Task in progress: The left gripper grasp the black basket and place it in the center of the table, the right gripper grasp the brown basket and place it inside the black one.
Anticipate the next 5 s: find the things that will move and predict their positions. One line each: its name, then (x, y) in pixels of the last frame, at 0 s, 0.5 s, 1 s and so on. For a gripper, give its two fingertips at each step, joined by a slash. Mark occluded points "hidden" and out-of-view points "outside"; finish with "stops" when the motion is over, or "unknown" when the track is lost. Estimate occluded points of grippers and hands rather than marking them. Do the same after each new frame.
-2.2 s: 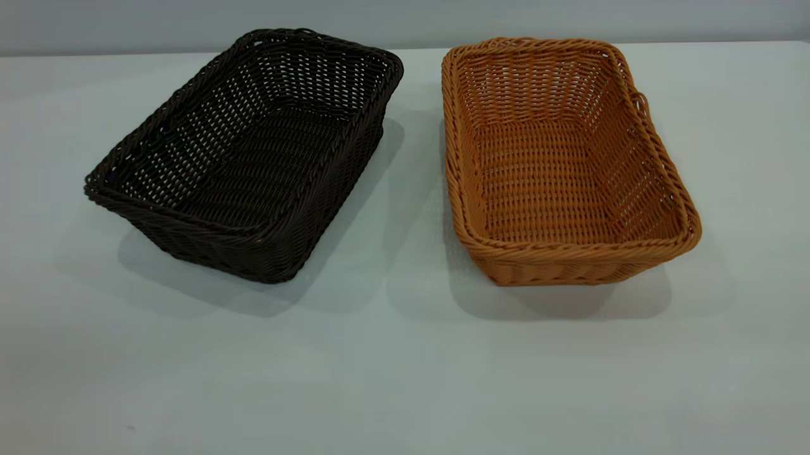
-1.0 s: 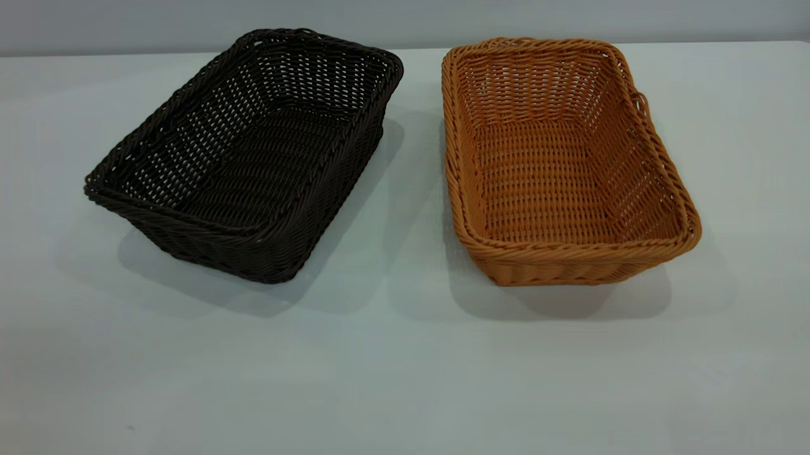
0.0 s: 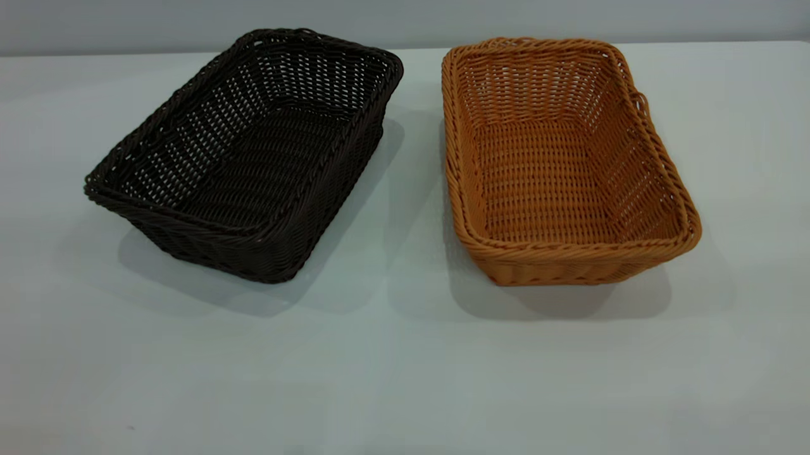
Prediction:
black wicker basket: (248, 154) (248, 154) (248, 154) (248, 154) (253, 151) (261, 136) (239, 123) (230, 120) (220, 119) (191, 117) (173, 118)
brown wicker basket: (563, 162) (563, 162) (563, 162) (563, 162) (563, 162) (563, 162) (563, 162) (563, 162) (555, 160) (518, 154) (513, 127)
robot's left gripper: outside outside outside/(114, 10) (157, 76)/(194, 88) (208, 124)/(223, 130) (217, 95)/(223, 97) (193, 84)/(199, 86) (181, 82)/(187, 84) (180, 83)/(185, 84) (136, 82)/(142, 83) (122, 80)/(128, 82)
robot's right gripper: outside outside outside outside outside outside (582, 185)/(639, 232) (545, 222)/(589, 273) (555, 257)/(593, 302) (571, 238)/(582, 251) (603, 231)/(607, 236)

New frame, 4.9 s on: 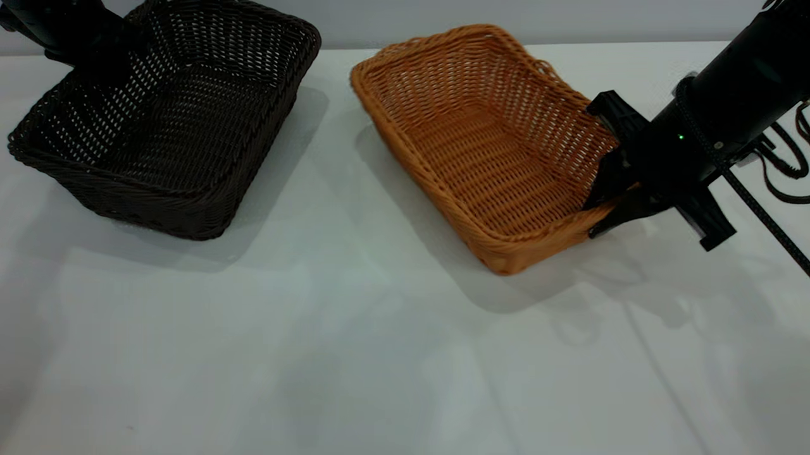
black wicker basket: (170, 116) (184, 123) (310, 168) (335, 208) (339, 223) (339, 225) (339, 225) (339, 225) (339, 226) (338, 231) (337, 234)
brown wicker basket: (491, 149) (583, 56) (614, 5) (621, 3) (623, 3) (621, 4) (546, 28) (394, 106) (339, 157) (323, 181) (336, 195)
robot's left gripper: (122, 81)/(128, 82) (141, 77)/(147, 79) (318, 107)/(319, 112) (378, 153)/(377, 159) (383, 154)/(380, 180) (352, 68)/(374, 98) (164, 16)/(199, 20) (140, 10)/(176, 8) stops
robot's right gripper: (590, 233)/(595, 239) (694, 122)/(699, 127) (727, 29)/(731, 35) (736, 27)/(740, 33) (734, 27)/(738, 33) (733, 27)/(737, 32) (682, 40)/(686, 46) (560, 119)/(565, 124) (516, 137)/(522, 141) (497, 179)/(503, 182) (497, 186)/(514, 193)

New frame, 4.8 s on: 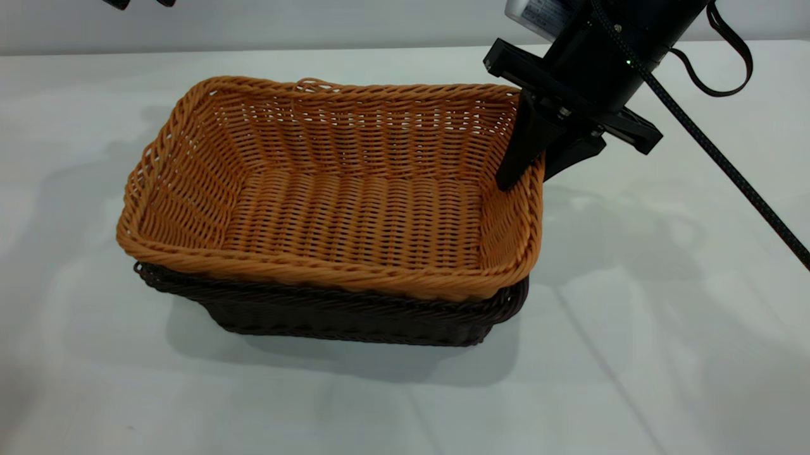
robot's left gripper: (139, 6)/(175, 4) (139, 6)/(175, 4) outside outside outside stops
robot's right gripper: (502, 188)/(509, 191) (483, 175)/(538, 197) (543, 51)/(597, 53) outside outside stops

